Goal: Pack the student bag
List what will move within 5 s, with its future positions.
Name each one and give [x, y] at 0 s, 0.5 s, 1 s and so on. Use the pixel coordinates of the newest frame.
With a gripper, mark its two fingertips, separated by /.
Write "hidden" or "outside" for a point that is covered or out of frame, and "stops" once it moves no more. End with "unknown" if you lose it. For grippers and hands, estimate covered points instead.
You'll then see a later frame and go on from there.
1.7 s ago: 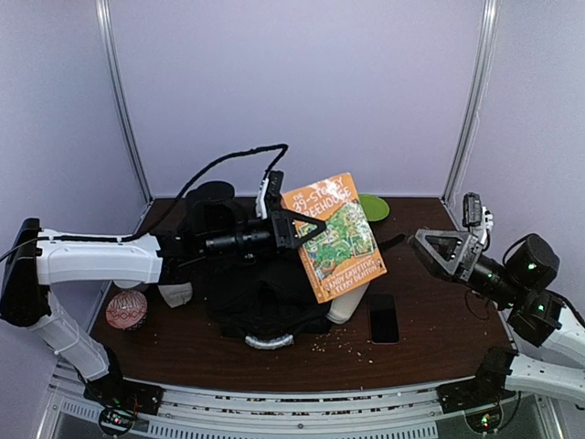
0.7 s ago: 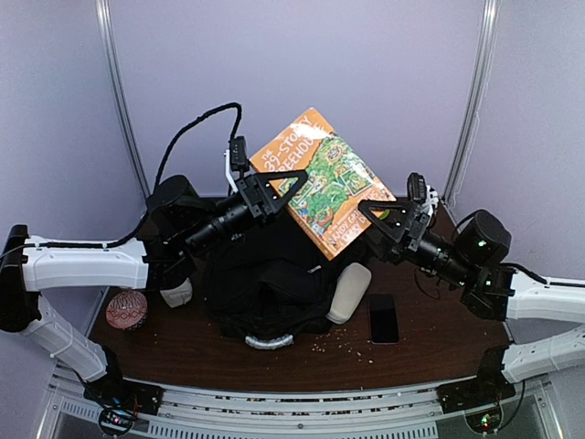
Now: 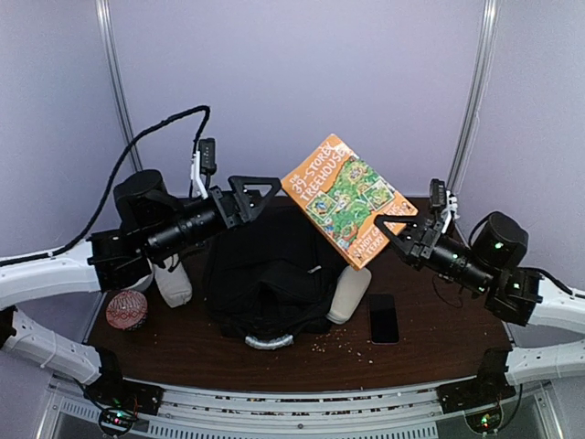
orange paperback book: [349, 201] [383, 254] [393, 264] [377, 269] [353, 289] [325, 316] [317, 290] [301, 257] [281, 243] [282, 256] hidden
black backpack: [272, 274] [272, 274] [272, 274] [272, 274] [276, 273] [285, 270] [287, 270] [288, 262] [283, 256] [281, 266] [281, 267]
beige zippered case: [348, 293] [348, 293] [348, 293] [348, 293] [349, 292] [351, 292] [354, 293] [358, 285] [361, 267] [357, 265] hidden
left gripper: [281, 182]/[277, 187] [254, 302]/[243, 306] [256, 322]/[249, 325] [262, 286]/[257, 287] [271, 248]/[267, 249] [291, 230]/[288, 233] [292, 231]/[289, 233] [283, 226]/[281, 229] [272, 226]/[270, 230] [286, 242]/[283, 245] [293, 248]/[290, 252]
right gripper: [375, 219]/[378, 224] [401, 266]/[404, 269] [410, 275]/[413, 278] [401, 280]/[403, 283] [383, 296]/[386, 299] [352, 315]/[355, 318] [340, 288]/[343, 293] [323, 251]/[326, 257] [307, 235]/[309, 241] [305, 257]/[307, 263] [297, 264]/[299, 269]

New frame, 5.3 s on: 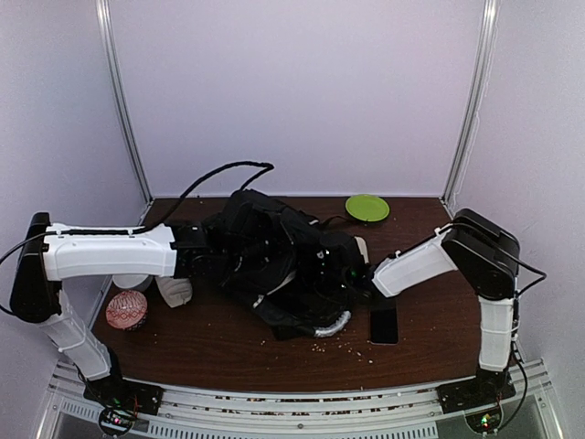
orange paperback book: hidden [281, 269] [280, 265] [273, 264] [267, 263] [267, 262] [263, 262] [256, 263] [245, 265] [245, 270] [246, 272]
black backpack: [280, 266] [277, 265] [277, 265] [276, 265] [275, 265] [273, 265] [273, 265] [266, 267] [259, 271] [255, 274] [253, 275]
left gripper: [291, 251]/[288, 254] [277, 241]/[274, 244] [277, 241]/[274, 244] [275, 241]/[272, 245] [272, 242]/[269, 246] [271, 241]/[268, 245] [270, 241]/[267, 244] [259, 237]/[256, 241] [248, 234]/[246, 237] [241, 256]/[239, 260] [238, 266]/[236, 270]
right gripper: [292, 263]/[294, 269] [302, 257]/[306, 273] [293, 261]/[304, 277] [292, 260]/[298, 271] [292, 259]/[295, 266] [293, 259]/[296, 266] [282, 257]/[285, 263] [308, 263]/[312, 269] [358, 272]/[363, 279] [336, 258]/[348, 268] [333, 268]/[361, 275]

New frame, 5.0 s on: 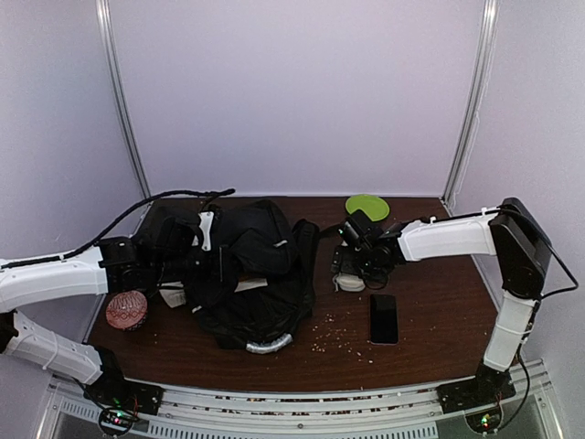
orange paperback book: [246, 272] [246, 272] [248, 273] [247, 267] [254, 268] [257, 269] [262, 269] [271, 268] [274, 268] stops
black backpack: [253, 275] [253, 275] [253, 275] [257, 272] [259, 271] [260, 272] [262, 271] stops
beige zippered case: [352, 263] [354, 265] [372, 274] [358, 268] [328, 291] [310, 283] [308, 279] [309, 279] [308, 280] [305, 279] [298, 272]
left gripper: [238, 266]/[236, 270] [237, 269]/[235, 273] [240, 270]/[239, 273] [251, 234]/[249, 238] [261, 235]/[259, 239] [262, 242]/[260, 246] [266, 245]/[264, 249] [275, 249]/[273, 253] [280, 250]/[278, 253] stops
right gripper: [333, 268]/[361, 274] [338, 273]/[364, 278] [362, 284]/[382, 289] [357, 284]/[372, 286] [331, 309]/[350, 303] [308, 299]/[329, 291] [302, 289]/[326, 285] [308, 285]/[327, 286] [321, 287]/[329, 294] [312, 287]/[317, 292] [309, 276]/[313, 281]

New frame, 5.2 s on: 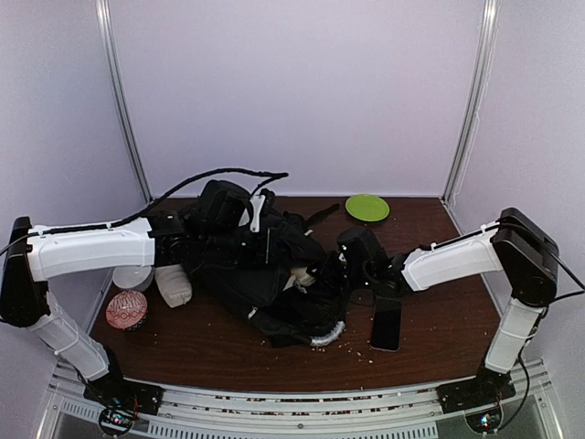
orange paperback book: [279, 270] hidden hidden hidden hidden [285, 277] [303, 264] [297, 262] stops
black backpack: [267, 271] [267, 270] [267, 268] [272, 272] [274, 276] [283, 276] [305, 268] [303, 265] stops
beige zippered case: [294, 269] [291, 261] hidden [296, 259] [297, 262] hidden [327, 256] hidden hidden hidden hidden
left gripper: [285, 251]/[283, 254] [292, 251]/[291, 254] [294, 251]/[292, 254] [297, 255]/[295, 259] [291, 265]/[289, 269] [291, 268]/[289, 271] [312, 252]/[310, 255] [287, 245]/[284, 255] [258, 245]/[254, 260] [236, 262]/[231, 275] [236, 271]/[231, 283]
right gripper: [307, 271]/[311, 275] [303, 273]/[306, 277] [299, 267]/[303, 272] [316, 259]/[320, 265] [337, 277]/[340, 282] [343, 279]/[346, 284] [365, 283]/[368, 288] [363, 277]/[367, 284] [369, 286]/[374, 296] [378, 311]/[385, 322] [370, 322]/[389, 328]

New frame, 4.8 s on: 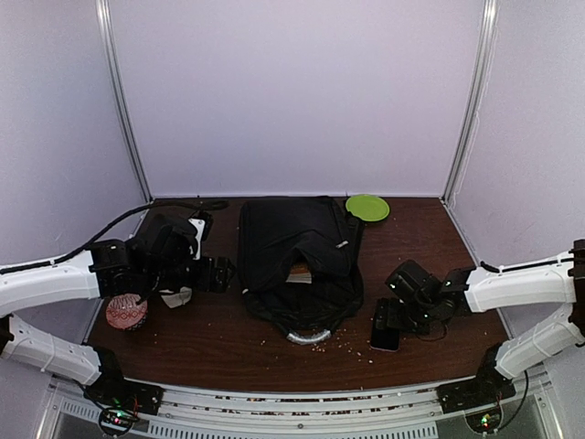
black smartphone: [386, 325] [384, 328] [380, 336] [379, 348] stops
left gripper: [235, 269]/[230, 281] [238, 274]/[233, 286] [243, 279]/[238, 291] [247, 282]/[243, 294] [254, 282]/[249, 295] [271, 286]/[265, 300] [283, 286]/[277, 300] [289, 287]/[283, 301] [303, 287]/[297, 302] [312, 285]/[306, 299] [309, 280]/[303, 293]
right gripper: [372, 317]/[384, 327] [368, 328]/[390, 332] [364, 340]/[386, 340] [370, 342]/[387, 345] [381, 324]/[388, 339] [377, 343]/[384, 362] [363, 355]/[374, 368] stops

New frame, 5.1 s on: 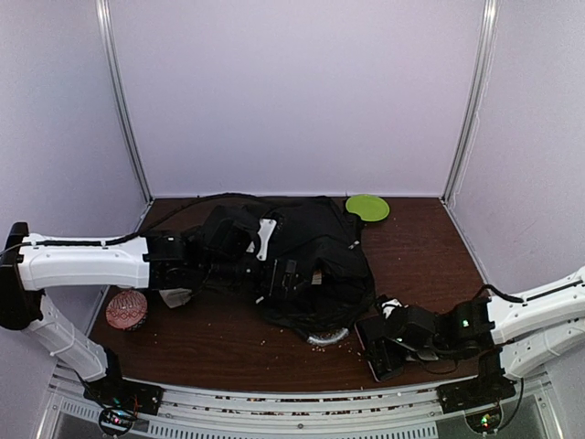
black smartphone: [378, 348] [379, 343] [381, 339] [381, 336] [381, 334] [380, 331] [378, 331] [373, 323] [365, 311] [342, 288] [340, 290]
left gripper: [308, 279]/[303, 292] [331, 281]/[325, 295] [360, 294]/[353, 308] [373, 294]/[364, 309] [374, 296]/[365, 310] [373, 297]/[365, 309] [369, 301]/[363, 309] [363, 295]/[359, 301] [355, 283]/[350, 288] [330, 261]/[329, 265] [327, 262]/[327, 267]
right gripper: [365, 355]/[373, 364] [368, 350]/[374, 358] [368, 345]/[374, 354] [367, 341]/[373, 350] [367, 339]/[373, 347] [367, 337]/[372, 344] [365, 336]/[370, 344] [374, 321]/[380, 331] [384, 305]/[391, 315] [381, 310]/[389, 314] [357, 313]/[369, 312]

